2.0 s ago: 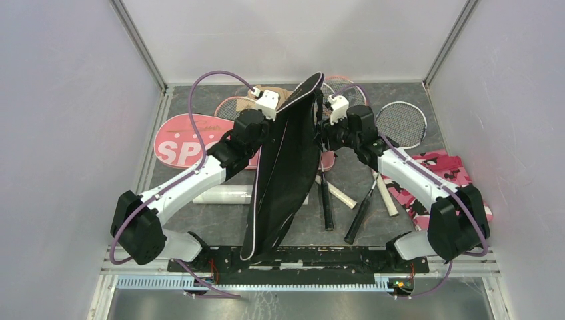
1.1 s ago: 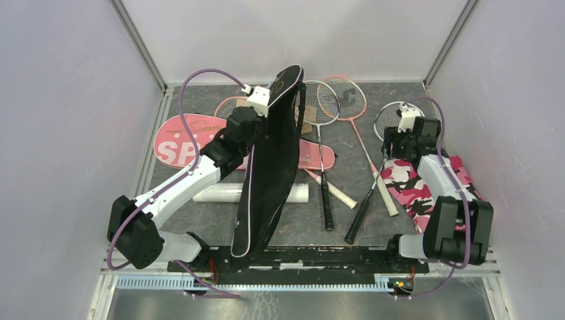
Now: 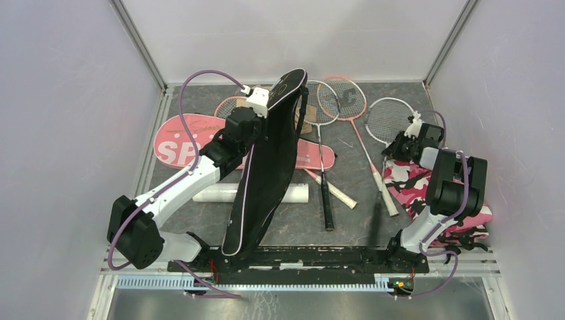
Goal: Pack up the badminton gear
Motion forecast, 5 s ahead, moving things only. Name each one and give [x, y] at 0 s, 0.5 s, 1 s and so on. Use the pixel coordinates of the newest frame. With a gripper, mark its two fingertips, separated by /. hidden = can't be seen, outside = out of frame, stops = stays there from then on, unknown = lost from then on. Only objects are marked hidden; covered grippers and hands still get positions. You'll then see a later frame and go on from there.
black racket bag: [268, 162] [266, 157] [254, 149] [248, 145] [256, 150] [255, 152] [258, 154] [265, 159] [271, 163] [271, 163] [265, 153]
white racket with black handle: [383, 171] [387, 164] [362, 124] [320, 148] [315, 162] [307, 160] [296, 156] [289, 160] [284, 168] [285, 169] [281, 160]
robot's left gripper: [264, 118]/[264, 118] [254, 114]/[254, 114] [237, 109]/[237, 109] [226, 106]/[226, 106] [240, 107]/[240, 107] [263, 119]/[263, 119] [271, 122]/[271, 122] stops
robot's right gripper: [384, 152]/[386, 153] [386, 143]/[386, 143] [358, 110]/[358, 110] [308, 137]/[308, 137] [299, 153]/[299, 153] [287, 148]/[287, 148] [275, 140]/[275, 140] [272, 139]/[275, 137] [284, 165]/[292, 158] [282, 178]/[289, 171] [282, 174]/[282, 173]

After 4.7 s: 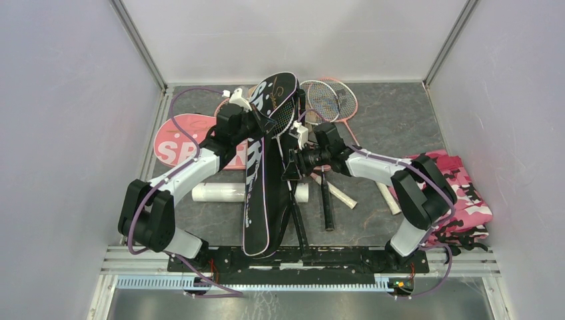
black racket bag: [271, 163] [259, 144] [261, 147] [262, 151] [264, 152] [267, 157] [268, 160] stops
white racket with black handle: [285, 169] [276, 153] [274, 152] [273, 152] [272, 154] [270, 158] stops
robot's right gripper: [282, 178]/[286, 174] [279, 165]/[279, 165] [276, 157]/[276, 157] [272, 158]/[272, 158] [269, 158]/[269, 158] [266, 155]/[268, 156] [267, 152]/[275, 153] [272, 159]/[281, 157] [270, 167]/[276, 165] [269, 167]/[272, 165] [268, 166]/[271, 165]

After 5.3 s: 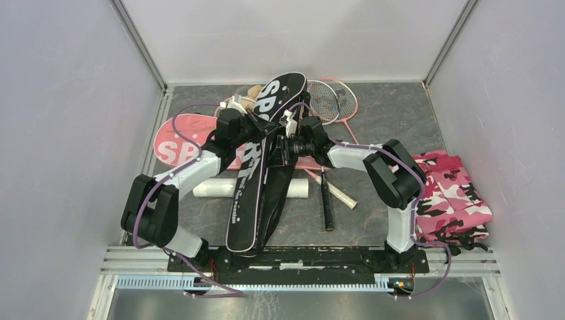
black racket bag: [267, 161] [266, 160] [267, 158] [269, 158] [267, 157] [267, 156] [267, 156] [266, 156] [266, 156] [260, 156] [258, 155]
white racket with black handle: [268, 163] [266, 161] [265, 160] [263, 160] [260, 158] [260, 158] [261, 158] [261, 158] [260, 158] [253, 157] [253, 157]
white racket with black handle: [321, 156] [321, 156] [321, 156] [321, 156] [321, 156] [321, 156] [321, 156] [325, 152] [334, 143] [347, 127] [343, 152]
robot's left gripper: [278, 125]/[278, 125] [276, 124]/[276, 124] [275, 122]/[275, 122] [269, 118]/[269, 118] [260, 114]/[260, 114] [260, 114]/[260, 114] [259, 113]/[259, 113] [259, 113]/[259, 113] [258, 114]/[258, 114] [248, 113]/[248, 113] [245, 112]/[245, 112]
robot's right gripper: [266, 165]/[268, 164] [262, 162]/[265, 161] [260, 157]/[263, 155] [272, 158]/[280, 149] [304, 144]/[313, 131] [318, 139]/[330, 131] [316, 137]/[327, 133] [315, 138]/[320, 137] [324, 130]/[324, 130] [337, 114]/[337, 114] [332, 141]/[332, 141]

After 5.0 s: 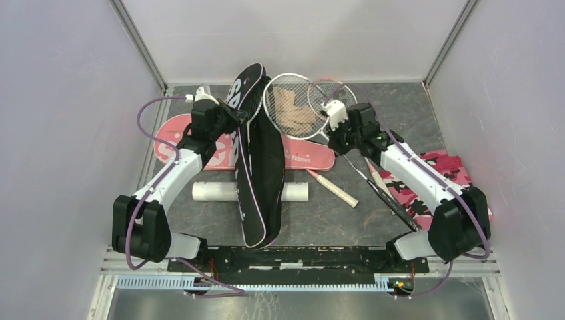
black racket bag: [258, 155] [258, 154] [259, 154] [261, 154] [264, 156] [272, 161] [272, 161] [272, 161] [271, 160] [270, 158] [269, 155]
white racket with black handle: [252, 156] [254, 156] [256, 156] [258, 156] [262, 158] [268, 163] [268, 163] [268, 163] [268, 162] [267, 160] [266, 157]
white racket with black handle: [343, 154] [329, 155] [314, 156] [296, 156] [281, 157] [271, 168] [271, 168] [271, 168] [271, 167] [270, 164] [269, 160]
robot's left gripper: [245, 112]/[245, 112] [249, 113]/[249, 113] [264, 119]/[264, 119] [270, 122]/[270, 122] [268, 119]/[268, 119] stops
robot's right gripper: [330, 144]/[330, 144] [317, 155]/[317, 155] [294, 146]/[295, 146] [275, 145]/[275, 145] [266, 143]/[269, 141] [274, 157]/[282, 149] [279, 176]/[287, 170] [273, 167]/[280, 163] [268, 176]/[274, 173] [267, 174]/[268, 174] [264, 168]/[266, 167]

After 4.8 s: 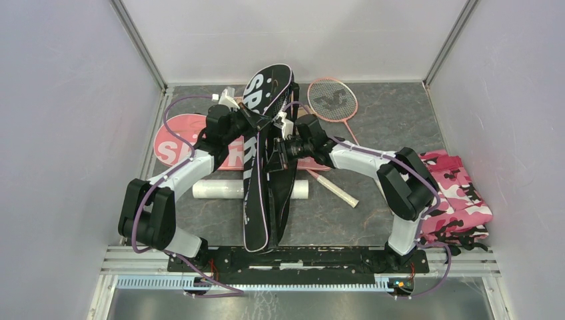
black racket bag: [269, 156] [268, 151] [267, 145] [266, 144] [264, 143] [263, 143] [267, 149] [275, 159] [272, 154] stops
white racket with black handle: [267, 158] [265, 153] [265, 147] [264, 146] [262, 145] [262, 145] [264, 151] [270, 159] [267, 154] stops
white racket with black handle: [269, 162] [268, 156] [267, 150] [267, 148] [265, 147] [264, 147] [266, 152] [274, 160] [270, 155] stops
robot's left gripper: [271, 118]/[271, 118] [271, 117]/[271, 117] [272, 114]/[272, 114] [272, 114]/[272, 114] [271, 114]/[271, 114] [270, 113]/[270, 113] [273, 115]/[273, 115] [274, 117]/[274, 117] [267, 110]/[267, 110] stops
robot's right gripper: [265, 170]/[266, 170] [264, 164]/[266, 163] [266, 158]/[267, 157] [265, 157]/[266, 157] [263, 157]/[264, 157] [260, 155]/[261, 155] [262, 144]/[265, 144] [272, 149]/[283, 145] [290, 167]/[295, 151] [295, 211]/[290, 189] [279, 233]/[270, 215]

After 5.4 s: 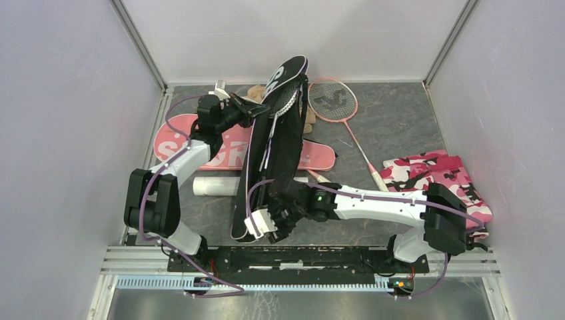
robot's right gripper: [271, 236]/[263, 220] [264, 236]/[260, 227] [259, 233]/[258, 231] [257, 238]/[257, 238] [253, 237]/[253, 237] [250, 247]/[249, 245] [251, 247]/[250, 247] [254, 238]/[250, 230] [255, 238]/[251, 232] [255, 232]/[252, 225] [259, 222]/[255, 213]

